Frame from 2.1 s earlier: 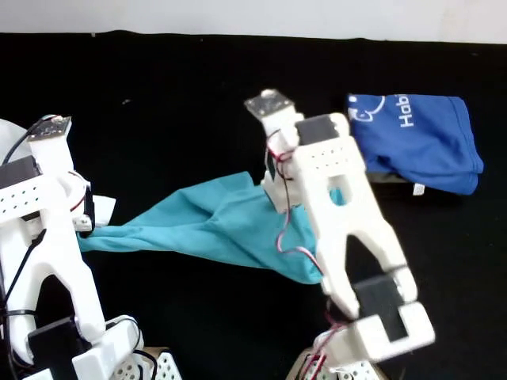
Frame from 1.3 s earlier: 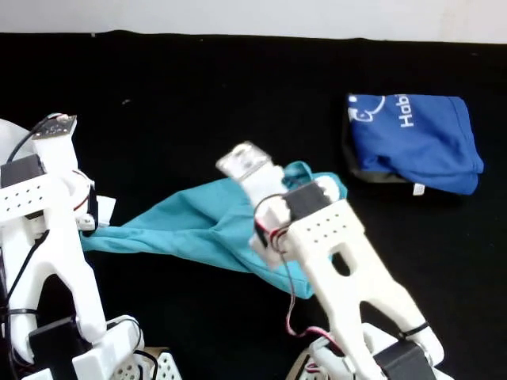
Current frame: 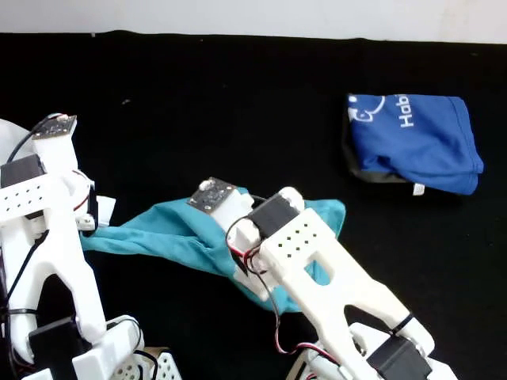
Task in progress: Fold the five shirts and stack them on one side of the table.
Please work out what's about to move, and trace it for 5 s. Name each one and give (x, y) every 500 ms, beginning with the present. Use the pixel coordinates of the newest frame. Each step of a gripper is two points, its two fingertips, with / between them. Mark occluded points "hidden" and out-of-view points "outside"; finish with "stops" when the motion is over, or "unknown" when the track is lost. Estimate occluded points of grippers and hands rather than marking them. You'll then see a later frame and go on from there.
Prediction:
teal T-shirt: (237, 241) (235, 245) (236, 244) (233, 231) (227, 191) (226, 191) (225, 191) (224, 192) (223, 192) (223, 195) (223, 198)
left gripper: (71, 243)/(78, 241) (71, 243)/(78, 241) (71, 243)/(78, 241) (71, 243)/(78, 241) (72, 241)/(78, 240) (70, 236)/(77, 235) (70, 235)/(76, 233) stops
right gripper: (261, 264)/(267, 259) (308, 215)/(315, 212) (296, 214)/(313, 207) (290, 190)/(297, 187) (310, 138)/(321, 135) (294, 176)/(315, 169) (278, 211)/(298, 203) (269, 220)/(286, 211) (260, 228)/(273, 220) (257, 238)/(271, 229) (255, 249)/(272, 238)

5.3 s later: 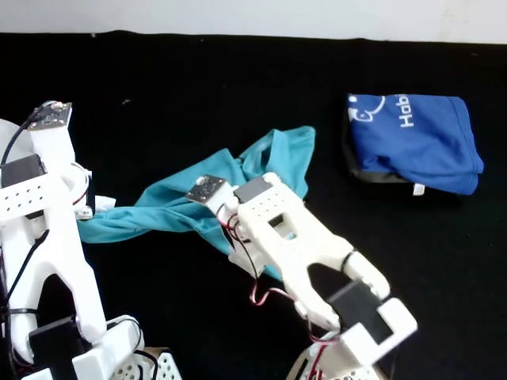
teal T-shirt: (223, 199) (226, 202) (219, 184) (218, 128) (250, 121) (275, 152) (278, 181) (248, 190) (233, 167) (236, 179) (238, 191)
left gripper: (69, 232)/(75, 230) (70, 234)/(77, 232) (66, 213)/(72, 211) (38, 112)/(46, 109) (8, 101)/(17, 100) (16, 126)/(27, 124) (27, 141)/(38, 140) (49, 132)/(58, 131) (82, 100)/(89, 100) (106, 122)/(112, 122) (109, 137)/(115, 138)
right gripper: (254, 256)/(272, 244) (271, 252)/(279, 246) (302, 173)/(309, 169) (363, 62)/(374, 60) (442, 33)/(464, 22) (458, 94)/(489, 80) (450, 117)/(482, 103) (395, 78)/(415, 70) (336, 69)/(345, 66) (315, 98)/(322, 96) (322, 125)/(328, 123)

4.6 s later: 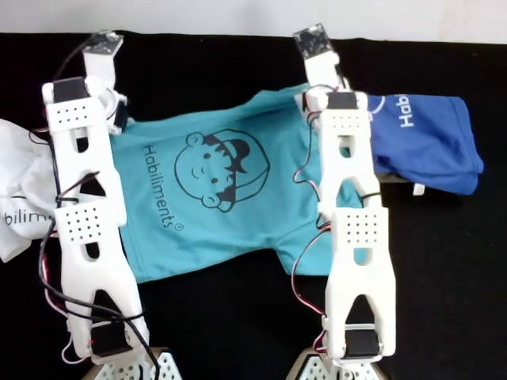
teal T-shirt: (237, 184) (238, 192) (242, 200) (247, 208) (252, 215) (248, 216) (248, 216) (241, 206) stops
white T-shirt: (28, 188) (28, 188) (28, 188) (28, 188) (28, 188) (28, 188) (28, 188) (27, 186) (24, 187) (8, 188) (14, 196)
left gripper: (110, 129)/(116, 129) (109, 139)/(115, 140) (115, 177)/(121, 178) (121, 214)/(128, 215) (128, 251)/(134, 253) (99, 228)/(124, 233) (97, 229)/(120, 233) (94, 177)/(102, 178) (51, 188)/(70, 186) outside (11, 195)/(28, 190)
right gripper: (313, 105)/(319, 104) (324, 130)/(330, 128) (333, 166)/(339, 165) (341, 203)/(348, 201) (350, 239)/(357, 237) (360, 203)/(387, 199) (330, 188)/(349, 182) (326, 158)/(335, 156) (329, 131)/(349, 127) (332, 112)/(353, 108) (315, 172)/(330, 167)

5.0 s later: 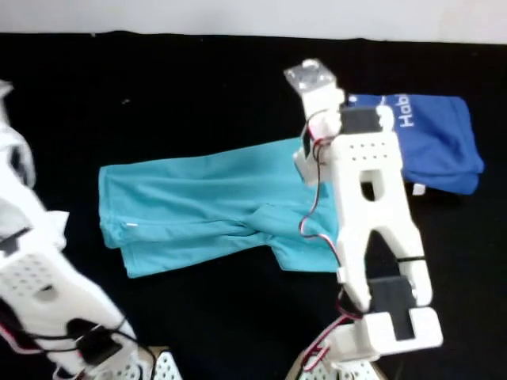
left gripper: (11, 195)/(28, 190) (93, 221)/(111, 223) (125, 263)/(132, 264) (124, 246)/(132, 247) (126, 254)/(132, 255) (127, 262)/(133, 264) stops
right gripper: (315, 172)/(330, 167) (314, 206)/(323, 203) (314, 207)/(322, 203) (295, 213)/(302, 210) (315, 217)/(322, 215) (335, 222)/(341, 219) (300, 231)/(306, 228) (293, 236)/(299, 233) (291, 244)/(297, 241) (298, 225)/(304, 222) (289, 251)/(295, 248)

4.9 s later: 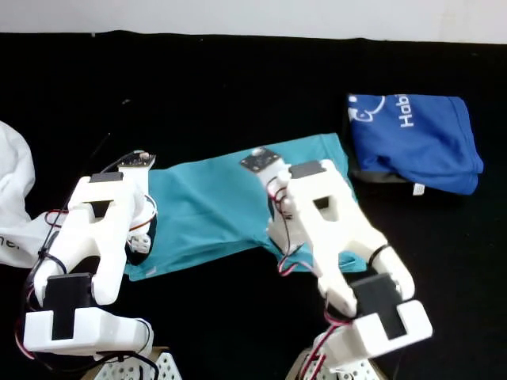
right gripper: (290, 249)/(296, 246) (286, 260)/(292, 256) (299, 234)/(306, 231) (293, 253)/(299, 250) (317, 215)/(326, 212) (330, 178)/(338, 176) (334, 164)/(341, 161) (305, 211)/(314, 208) (310, 242)/(326, 230) (313, 263)/(333, 244) (315, 268)/(335, 248)

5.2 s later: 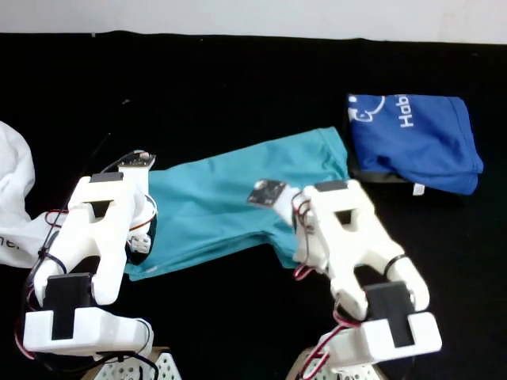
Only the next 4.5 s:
teal T-shirt: (246, 203) (243, 200) (232, 192) (229, 190) (230, 191) (230, 191) (230, 191) (229, 191) (223, 193) (193, 198)
left gripper: (130, 262)/(136, 264) (130, 262)/(136, 264) (131, 262)/(137, 264) (131, 262)/(137, 264) (130, 261)/(136, 263) (125, 255)/(134, 255) (111, 245)/(130, 240) (99, 244)/(133, 228) (109, 231)/(134, 228) (78, 224)/(88, 222)
right gripper: (315, 268)/(337, 249) (322, 238)/(327, 233) (314, 164)/(320, 159) (307, 139)/(319, 132) (299, 139)/(316, 132) (272, 165)/(285, 161) (249, 174)/(257, 171) (282, 154)/(291, 151) (361, 189)/(371, 187) (382, 240)/(390, 241)

